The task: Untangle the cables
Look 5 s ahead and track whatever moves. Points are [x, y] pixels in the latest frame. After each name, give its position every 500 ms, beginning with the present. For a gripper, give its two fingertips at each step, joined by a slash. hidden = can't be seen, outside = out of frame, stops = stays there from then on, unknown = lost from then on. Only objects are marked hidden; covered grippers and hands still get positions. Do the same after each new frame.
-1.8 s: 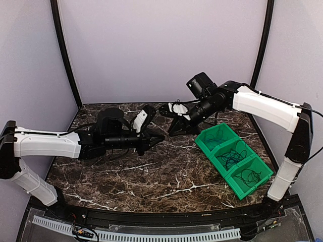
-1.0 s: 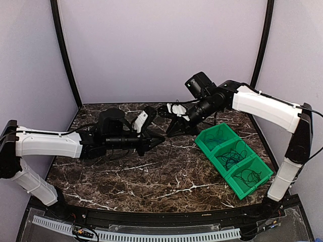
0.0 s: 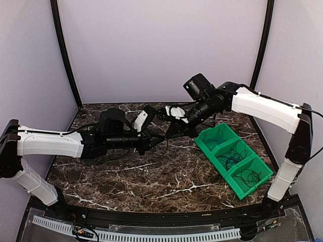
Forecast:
robot's left gripper: [164, 138]/[164, 138] [162, 135]/[162, 135] [159, 131]/[161, 133] [165, 132]/[166, 133] [165, 131]/[168, 133] [166, 132]/[170, 135] [165, 132]/[166, 132] [155, 126]/[156, 126] [154, 125]/[161, 132] [155, 130]/[161, 138] [163, 134]/[163, 135]
robot's right gripper: [167, 138]/[166, 136] [168, 133]/[168, 133] [170, 131]/[170, 131] [170, 133]/[170, 133] [171, 133]/[171, 133] [170, 133]/[170, 133] [170, 133]/[170, 133] [169, 134]/[169, 134] [169, 134]/[169, 134] [169, 138]/[169, 138] [169, 138]/[169, 137]

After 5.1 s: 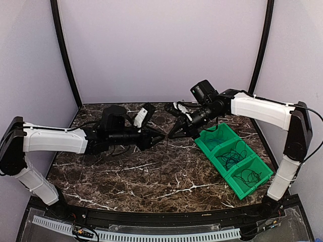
robot's left gripper: [161, 134]/[164, 137] [149, 130]/[152, 133] [163, 137]/[165, 139] [165, 136]/[167, 137] [165, 136]/[165, 136] [160, 135]/[160, 135] [162, 138]/[162, 138] [156, 131]/[156, 131] [153, 132]/[154, 132] [164, 145]/[166, 147] [166, 143]/[169, 145]
robot's right gripper: [169, 138]/[169, 137] [169, 136]/[169, 136] [169, 136]/[169, 136] [168, 136]/[168, 136] [168, 136]/[168, 136] [164, 135]/[164, 135] [166, 138]/[166, 138] [171, 144]/[171, 144] [172, 141]/[172, 141] stops

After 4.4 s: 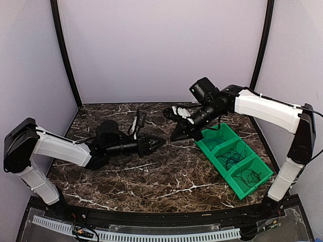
robot's left gripper: [163, 140]/[165, 142] [166, 143]/[168, 145] [166, 140]/[168, 141] [166, 139]/[167, 140] [160, 133]/[160, 133] [153, 138]/[154, 138] [161, 141]/[162, 142] [164, 142]/[165, 143] [165, 141]/[165, 141] [164, 139]/[164, 139] [163, 138]/[163, 138]

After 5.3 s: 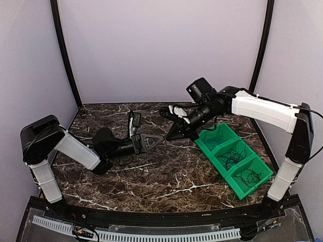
robot's left gripper: [162, 138]/[162, 138] [150, 133]/[150, 133] [149, 134]/[150, 135] [162, 144]/[164, 145] [164, 141]/[165, 142] [163, 139]/[164, 140] [163, 138]/[163, 138] [154, 140]/[154, 139] [146, 147]/[147, 144] [154, 134]/[156, 134] [163, 143]/[164, 143]

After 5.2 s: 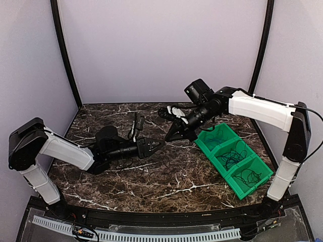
robot's left gripper: [163, 143]/[165, 143] [163, 142]/[165, 143] [164, 141]/[164, 141] [159, 138]/[159, 138] [154, 135]/[154, 135] [164, 142]/[164, 142] [165, 145]/[165, 145] stops
robot's right gripper: [166, 140]/[166, 140] [166, 140]/[166, 140] [166, 140]/[166, 140] [164, 138]/[164, 138] [167, 140]/[167, 140] [171, 130]/[171, 128] [169, 143]/[168, 140] [169, 145]/[168, 142] [168, 144]/[168, 142] [168, 143]/[168, 141] [168, 142]/[167, 139]

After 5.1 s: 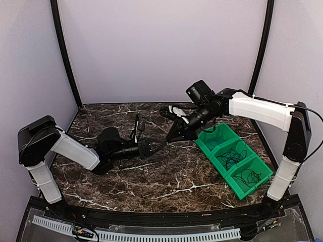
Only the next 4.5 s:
robot's left gripper: [166, 144]/[166, 144] [165, 143]/[166, 143] [163, 140]/[163, 140] [160, 139]/[161, 139] [164, 141]/[164, 141] [164, 141]/[164, 141] [164, 141]/[164, 141] [159, 139]/[159, 139] [156, 138]/[156, 138] [161, 139]/[161, 139]
robot's right gripper: [167, 141]/[167, 139] [167, 139]/[167, 139] [169, 140]/[169, 140] [175, 139]/[175, 136] [166, 138]/[165, 135] [166, 138]/[166, 135] [166, 138]/[166, 137] [168, 141]/[168, 141] [172, 138]/[172, 136] [165, 138]/[165, 135]

